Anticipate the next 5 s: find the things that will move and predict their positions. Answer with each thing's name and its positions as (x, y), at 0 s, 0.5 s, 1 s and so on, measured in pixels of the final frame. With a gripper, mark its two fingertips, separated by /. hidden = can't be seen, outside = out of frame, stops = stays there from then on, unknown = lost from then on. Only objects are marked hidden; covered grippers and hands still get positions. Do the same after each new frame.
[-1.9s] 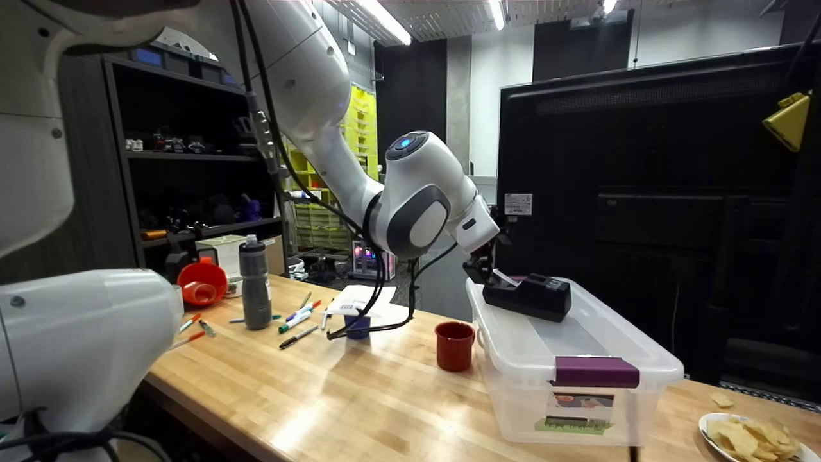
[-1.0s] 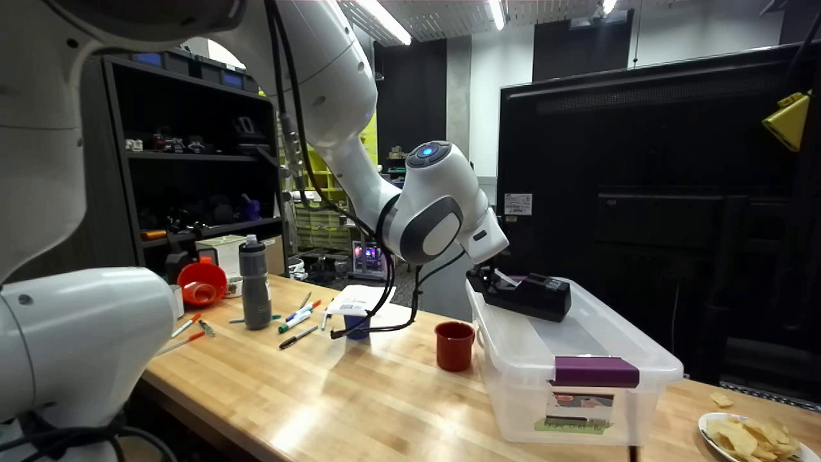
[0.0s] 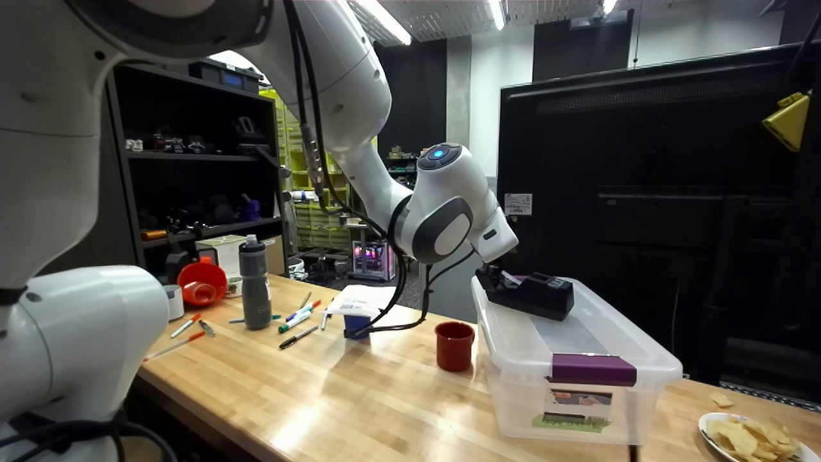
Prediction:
gripper: (503, 288)/(514, 253) (505, 287)/(516, 253) (507, 287)/(517, 253) (509, 284)/(518, 249) (508, 282)/(517, 247) (512, 276)/(521, 241) (518, 277)/(528, 242) (517, 280)/(526, 245) (518, 274)/(527, 240) stops

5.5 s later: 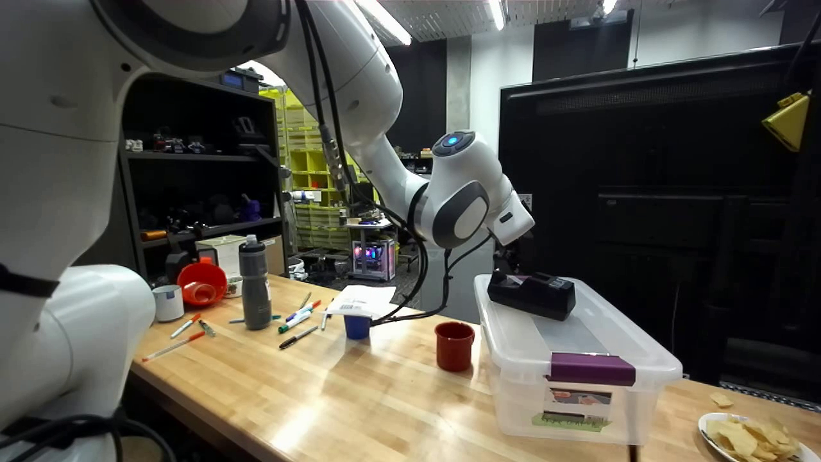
gripper: (521, 272)/(529, 238) (521, 282)/(531, 246) (517, 282)/(527, 246) (509, 274)/(518, 238) (510, 274)/(518, 239) (512, 275)/(520, 239) (504, 273)/(512, 237) (502, 275)/(510, 239) (501, 280)/(511, 244) (503, 279)/(514, 243) (511, 282)/(524, 247)

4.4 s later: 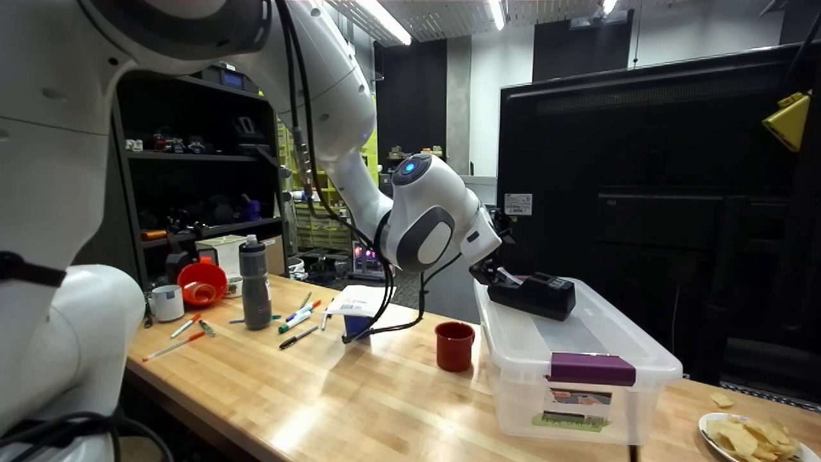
black tape dispenser: (531, 295) (531, 295) (531, 295) (531, 295) (532, 295) (538, 295) (548, 294) stops
translucent tape strip: (511, 276) (513, 277) (516, 278) (516, 278) (516, 278) (522, 278) (531, 277) stops
gripper: (502, 279)/(512, 243) (510, 281)/(522, 245) (513, 282)/(527, 247) (510, 281)/(524, 246) (507, 281)/(521, 247) (515, 281)/(529, 247) (524, 279)/(534, 259) (531, 276)/(531, 274) stops

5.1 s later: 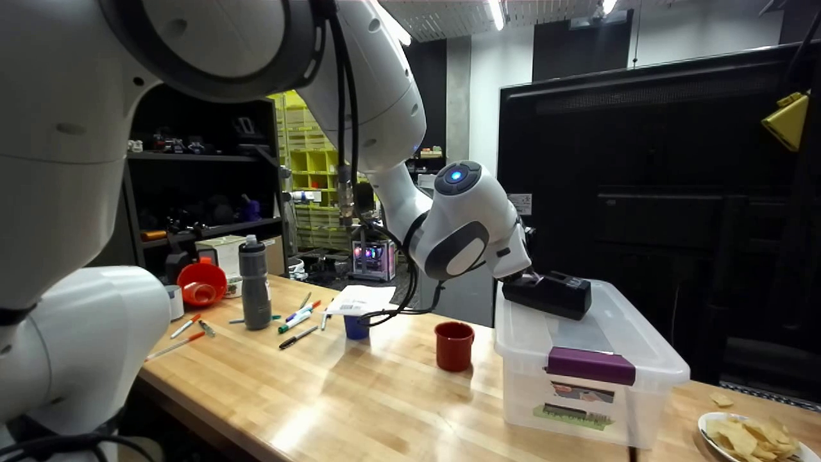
black tape dispenser: (546, 294) (542, 293) (536, 292) (531, 291) (531, 291) (529, 292) stops
translucent tape strip: (535, 273) (533, 273) (530, 271) (527, 269) (527, 269) (526, 268) (525, 264) (526, 264) (528, 262) stops
gripper: (529, 271)/(529, 270) (531, 266)/(531, 266) (524, 264)/(524, 264) (524, 262)/(524, 262) (523, 260)/(523, 260) (522, 257)/(522, 257) (521, 255)/(521, 254) (522, 253)/(522, 253) (525, 252)/(525, 252) (525, 244)/(525, 244) (523, 237)/(523, 237)

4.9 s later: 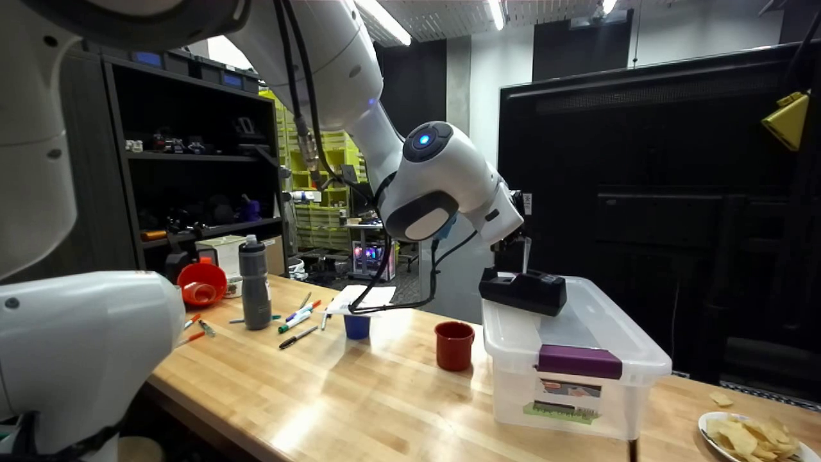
translucent tape strip: (526, 255) (530, 255) (530, 254) (531, 253) (532, 250) (532, 245) (529, 243) (527, 241) stops
gripper: (523, 238)/(523, 237) (528, 236)/(528, 236) (530, 233)/(530, 233) (529, 230)/(529, 230) (529, 226)/(529, 225) (529, 217)/(529, 217) (524, 213)/(524, 213) (522, 209)/(522, 208) (521, 204)/(521, 203) (527, 201)/(527, 201) (526, 198)/(526, 198)

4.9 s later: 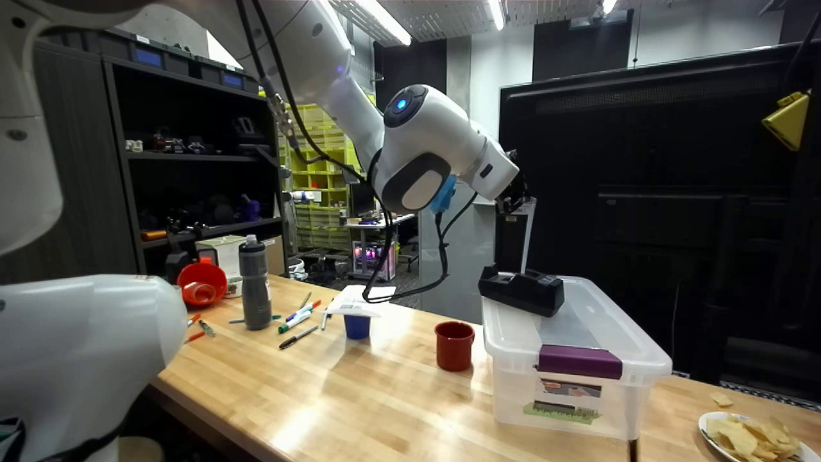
translucent tape strip: (527, 236) (519, 233) (511, 230) (509, 230) (509, 228) (504, 230) (496, 235) (489, 239) (486, 243) (484, 248) (481, 252)
gripper: (528, 199)/(528, 198) (513, 194)/(513, 194) (503, 190)/(503, 190) (501, 188)/(501, 188) (500, 188)/(500, 188) (491, 191)/(491, 191) (478, 198)/(478, 198) (473, 209)/(473, 208) (473, 213)/(473, 213) (471, 218)/(471, 218) (470, 224)/(470, 224)

